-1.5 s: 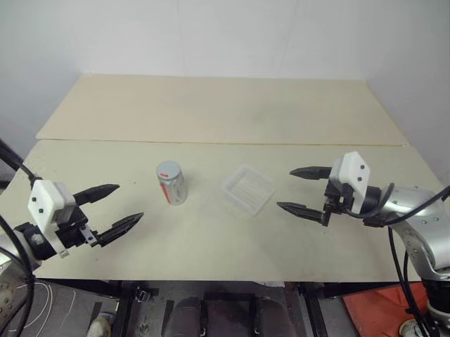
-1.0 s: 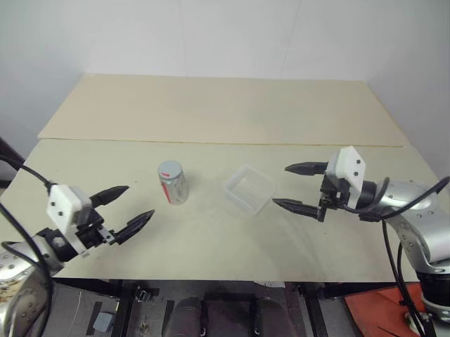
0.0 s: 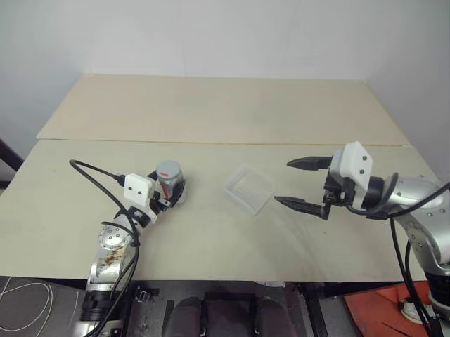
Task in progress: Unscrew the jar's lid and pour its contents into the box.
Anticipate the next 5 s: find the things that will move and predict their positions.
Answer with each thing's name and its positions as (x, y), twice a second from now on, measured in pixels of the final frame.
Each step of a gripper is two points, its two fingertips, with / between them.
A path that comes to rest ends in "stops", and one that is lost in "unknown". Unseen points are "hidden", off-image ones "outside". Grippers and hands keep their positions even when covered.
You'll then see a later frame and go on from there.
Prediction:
silver can-shaped jar: (173, 185) (189, 174) (205, 164) (218, 165) (220, 173) (219, 186) (215, 182) (211, 178) (207, 177) stops
gray lid with red mark: (169, 171) (185, 157) (202, 143) (216, 144) (220, 152) (219, 164) (215, 161) (210, 158) (205, 155) (201, 152) (204, 152)
left gripper: (162, 169)/(185, 180) (185, 159)/(202, 173) (208, 149)/(219, 166) (222, 149)/(230, 170) (225, 157)/(233, 180) (227, 171)/(234, 196) (224, 167)/(230, 189) (221, 164)/(226, 184) (217, 162)/(222, 182) (213, 160)/(219, 180) (216, 159)/(221, 179)
right gripper: (286, 164)/(274, 197) (253, 148)/(240, 183) (220, 133)/(207, 168) (215, 127)/(199, 158) (209, 136)/(200, 166) (199, 154)/(204, 185) (227, 141)/(225, 176) (239, 132)/(231, 167) (245, 126)/(233, 156) (250, 119)/(236, 145) (243, 118)/(229, 151)

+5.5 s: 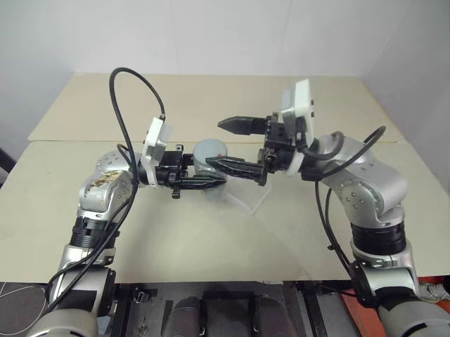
right gripper: (217, 124)/(205, 160) (204, 128)/(191, 161) (208, 127)/(193, 158) (238, 115)/(223, 144) (224, 118)/(212, 153) (188, 131)/(176, 165) (200, 133)/(189, 164) (214, 134)/(204, 167) (237, 127)/(224, 156) (220, 133)/(210, 169) (203, 134)/(192, 166)

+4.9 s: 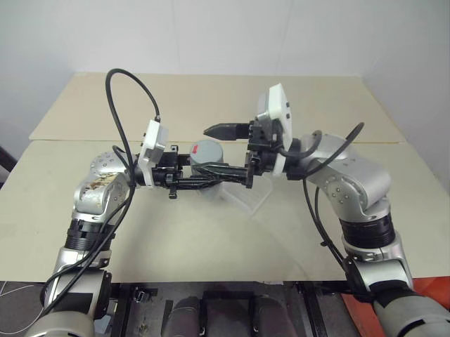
silver can-shaped jar: (208, 174) (208, 175) (208, 174) (204, 168) (210, 158) (217, 135) (246, 144) (242, 135) (208, 146) (193, 165) (192, 169)
gray lid with red mark: (207, 154) (207, 154) (218, 122) (287, 155) (298, 194) (303, 195) (308, 196) (308, 196) (304, 194) stops
left gripper: (217, 160)/(223, 180) (217, 161)/(223, 181) (216, 162)/(222, 182) (212, 154)/(218, 174) (214, 147)/(224, 164) (218, 138)/(230, 127) (251, 146)/(261, 144) (248, 135)/(257, 132) (205, 140)/(221, 143) (183, 154)/(203, 164) (176, 163)/(196, 179)
right gripper: (203, 133)/(191, 166) (202, 138)/(195, 164) (214, 106)/(204, 126) (288, 145)/(271, 155) (308, 186)/(285, 196) (297, 172)/(279, 191) (291, 170)/(275, 193) (288, 169)/(273, 193) (289, 164)/(273, 189) stops

